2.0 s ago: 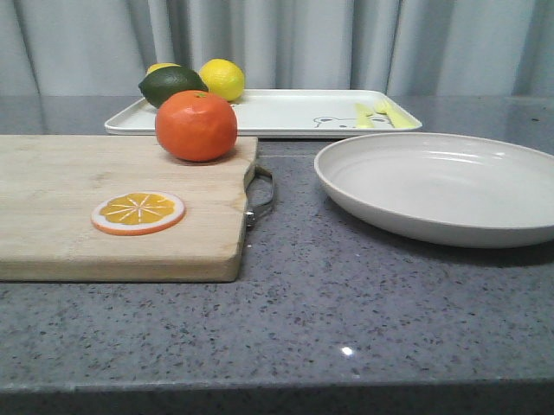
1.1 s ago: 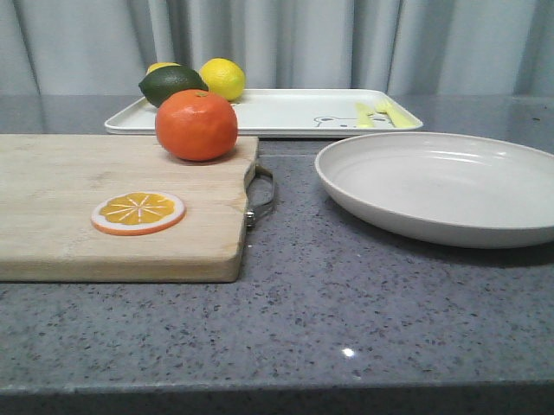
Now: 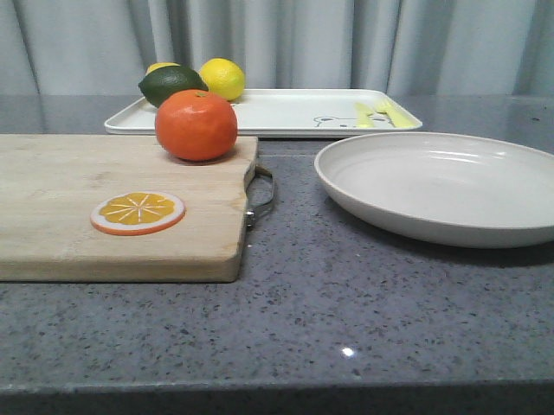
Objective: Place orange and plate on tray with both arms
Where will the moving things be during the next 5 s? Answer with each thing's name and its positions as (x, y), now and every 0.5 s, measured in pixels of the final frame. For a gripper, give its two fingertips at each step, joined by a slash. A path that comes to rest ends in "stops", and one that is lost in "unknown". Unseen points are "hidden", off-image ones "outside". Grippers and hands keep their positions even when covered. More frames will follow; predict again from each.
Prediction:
whole orange: (197, 125) (197, 125) (197, 125) (197, 125) (197, 125) (199, 124) (248, 94) (409, 106) (426, 144) (432, 159) (432, 159)
robot's left gripper: outside outside (78, 9)/outside (141, 63)/(208, 47) (168, 119)/(233, 107) (181, 116)/(227, 107) (231, 86)/(276, 75) (385, 95)/(444, 84) (407, 145)/(466, 141) (404, 144)/(475, 141) (382, 48)/(436, 33)

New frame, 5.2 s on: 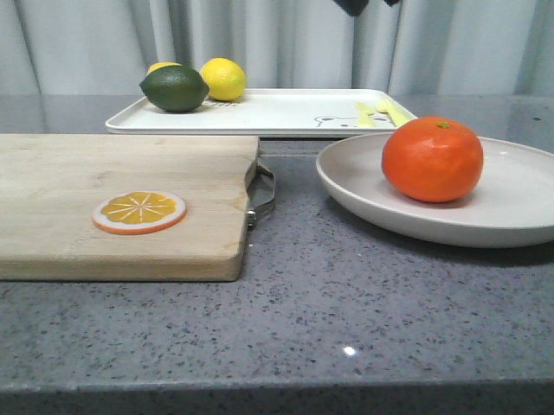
whole orange: (432, 159) (432, 159) (432, 159) (432, 159) (432, 159) (429, 158) (407, 143) (339, 57) (301, 67) (275, 79) (266, 90)
round white plate: (457, 188) (457, 188) (457, 188) (457, 188) (457, 188) (455, 187) (442, 167) (379, 76) (334, 83) (301, 91) (292, 101)
robot's left gripper: (371, 4)/outside outside outside outside outside stops
robot's right gripper: outside outside outside outside (545, 168)/outside (552, 175)/outside (545, 156)/(552, 157) (481, 71)/(484, 73) (405, 72)/(408, 73) (371, 89)/(373, 90) (364, 104)/(367, 105)

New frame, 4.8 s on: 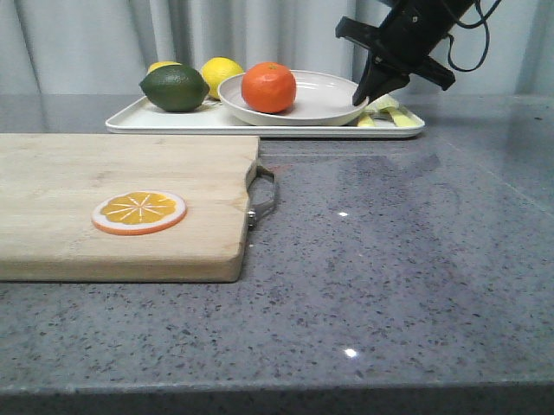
whole orange: (268, 87) (261, 93) stops
robot's right gripper: (365, 103)/(368, 105) (360, 102)/(370, 107) (383, 63)/(393, 68) outside outside outside outside outside stops

